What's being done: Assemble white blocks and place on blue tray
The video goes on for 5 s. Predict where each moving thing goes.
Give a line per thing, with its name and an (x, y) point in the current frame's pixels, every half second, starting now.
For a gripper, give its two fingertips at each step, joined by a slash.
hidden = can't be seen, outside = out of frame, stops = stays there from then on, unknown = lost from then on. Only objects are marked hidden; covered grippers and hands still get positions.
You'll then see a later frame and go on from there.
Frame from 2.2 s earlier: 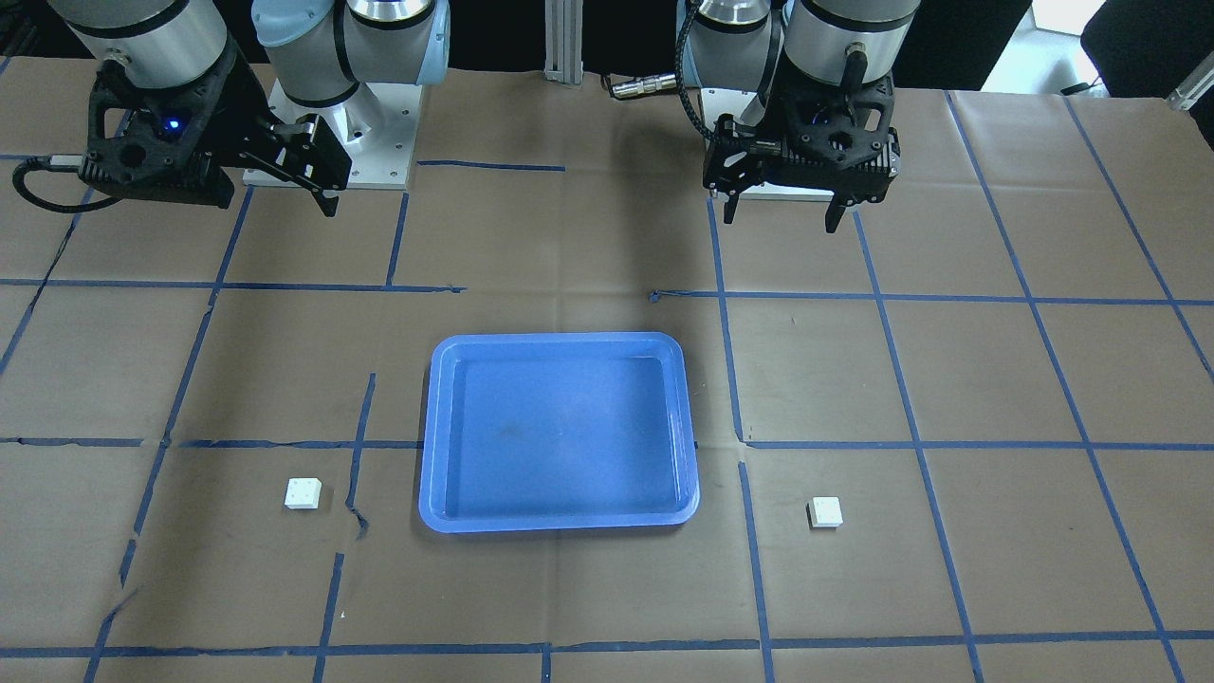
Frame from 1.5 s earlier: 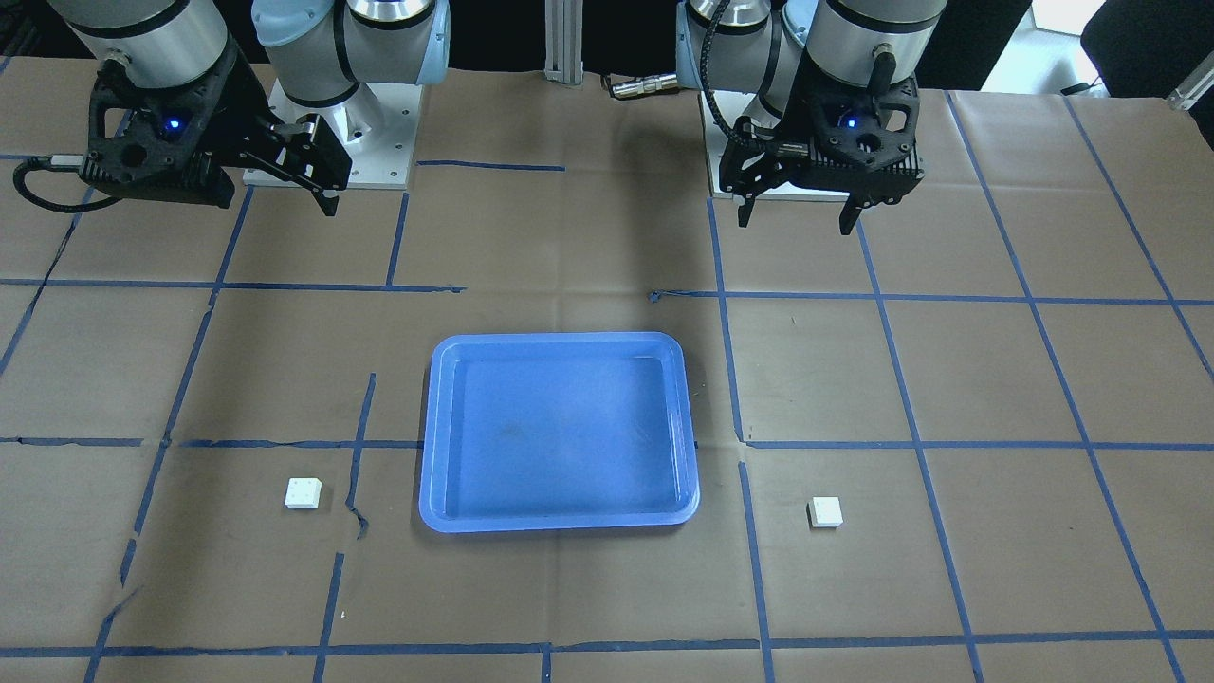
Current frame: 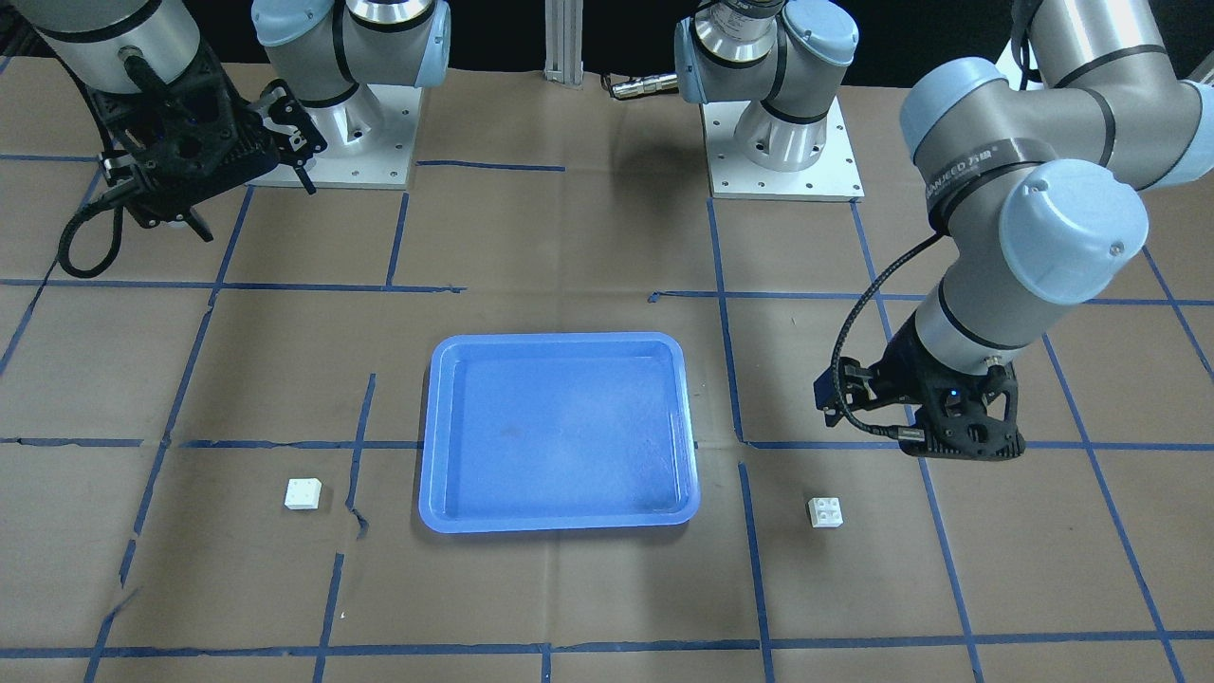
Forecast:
white block: (825, 512) (825, 512) (825, 512) (825, 513) (824, 515) (778, 502) (701, 476) (624, 451) (579, 430) (571, 427) (568, 427)
robot's left gripper: (909, 418)/(826, 413) (886, 504)/(811, 499) (858, 509)/(789, 506) (841, 513)/(790, 510) (832, 518)/(806, 516) (810, 504)/(784, 494) (705, 475)/(687, 453) (614, 452)/(608, 426) (567, 430)/(566, 405) stops
robot's right gripper: (305, 194)/(211, 235) (213, 260)/(145, 338) (169, 317)/(125, 403) (178, 393)/(144, 478) (247, 437)/(230, 511) (280, 449)/(272, 517) (294, 455)/(285, 523) (298, 456)/(288, 524) (303, 462)/(295, 519) (303, 475)/(297, 513) (300, 482)/(296, 509)

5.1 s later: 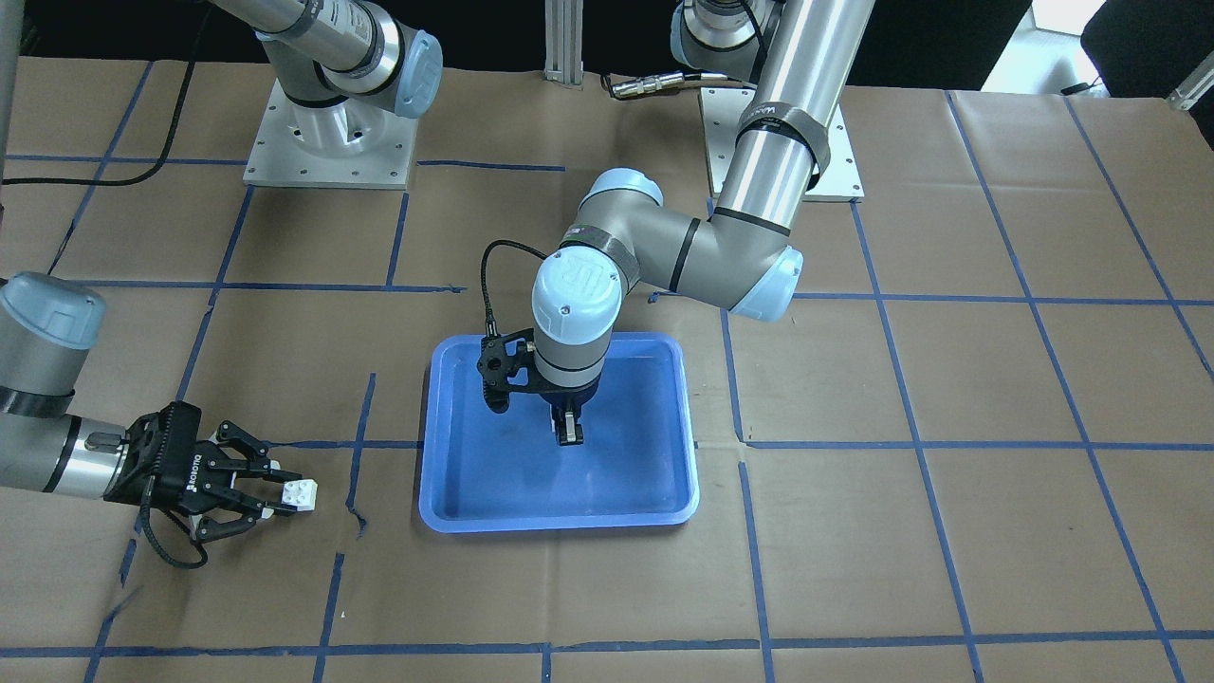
white block: (300, 495) (298, 473) (349, 441) (433, 425) (501, 422) (518, 420) (528, 418) (532, 416) stops
robot's left gripper: (560, 429)/(558, 404) (565, 424)/(558, 360) (631, 327)/(605, 259) (725, 264)/(664, 209) (803, 251)/(711, 233) (831, 251)/(737, 241) (835, 251)/(740, 241) (838, 253)/(742, 243) stops
robot's right gripper: (298, 482)/(293, 508) (285, 465)/(279, 493) (348, 423)/(344, 451) (444, 416)/(441, 442) (505, 409)/(502, 434) (519, 408)/(517, 432) (529, 405)/(528, 428) stops

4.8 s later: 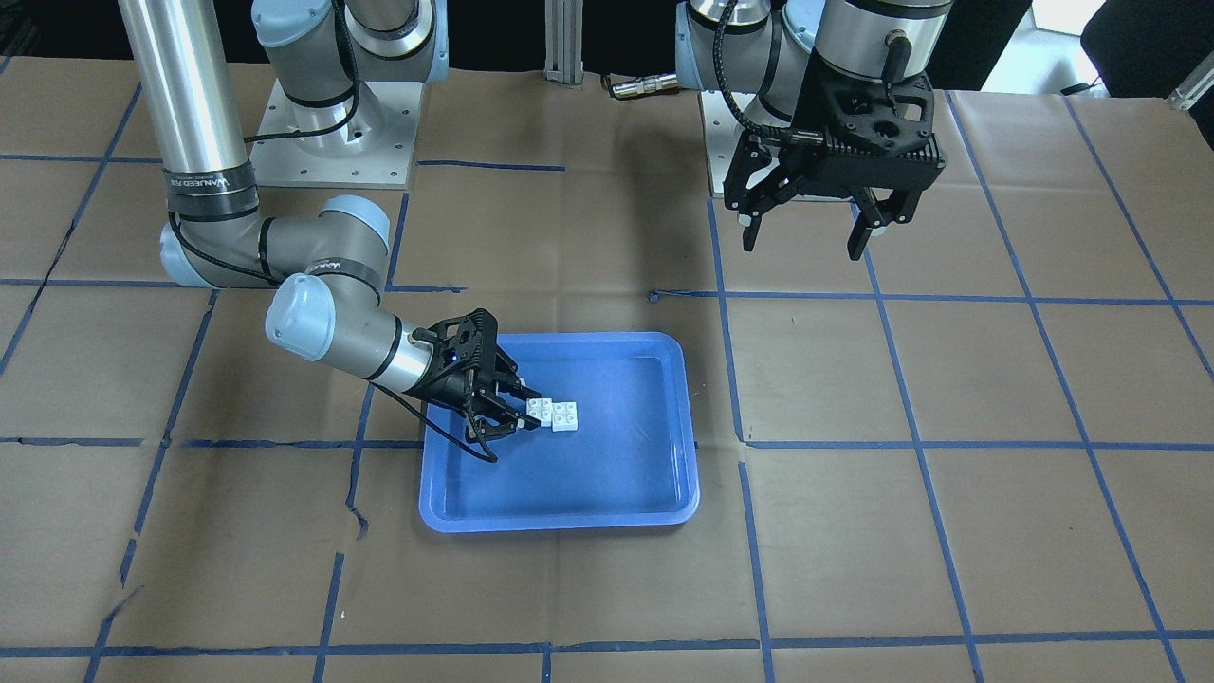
robot's left gripper: (846, 257)/(750, 248) (847, 252)/(751, 243) (849, 219)/(754, 208) stops
robot's right gripper: (537, 401)/(536, 424) (537, 404)/(536, 427) (537, 405)/(536, 428) (537, 404)/(536, 428) (537, 398)/(534, 432) (536, 394)/(532, 437) (524, 390)/(508, 454) (481, 372)/(443, 437) (424, 359)/(355, 408) (354, 309)/(265, 329) (316, 226)/(221, 221)

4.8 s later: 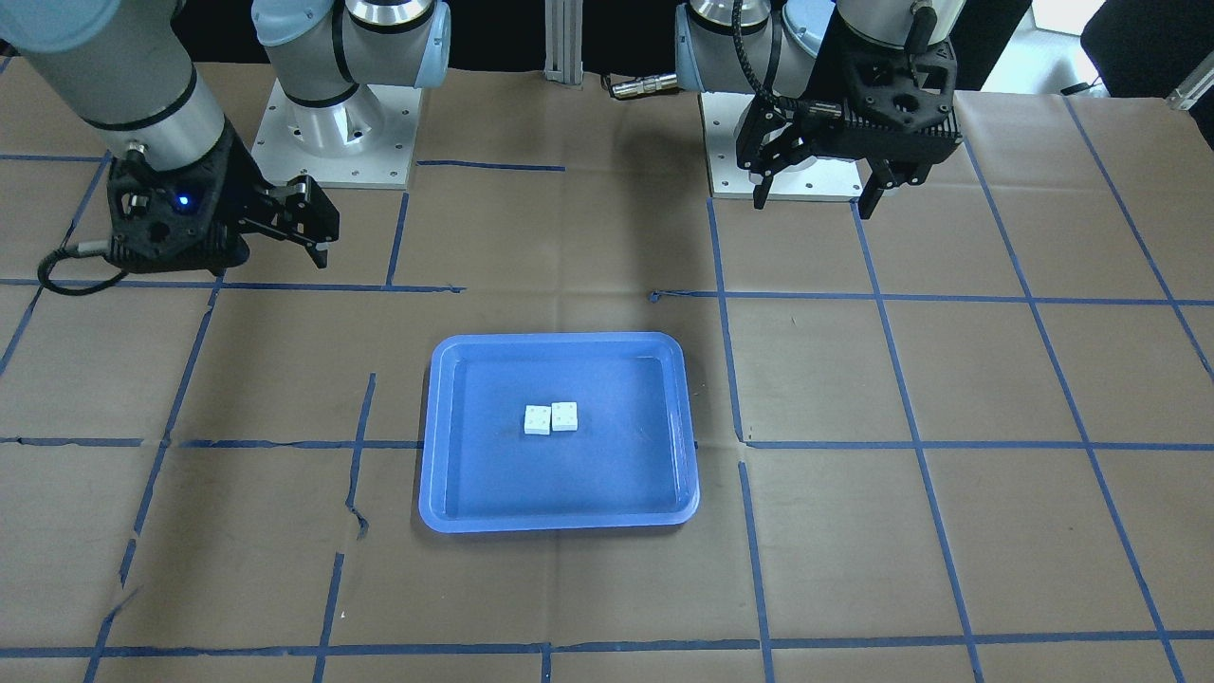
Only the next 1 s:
robot's right gripper: (322, 264)/(229, 271) (334, 211)/(239, 202) (344, 224)/(247, 214)

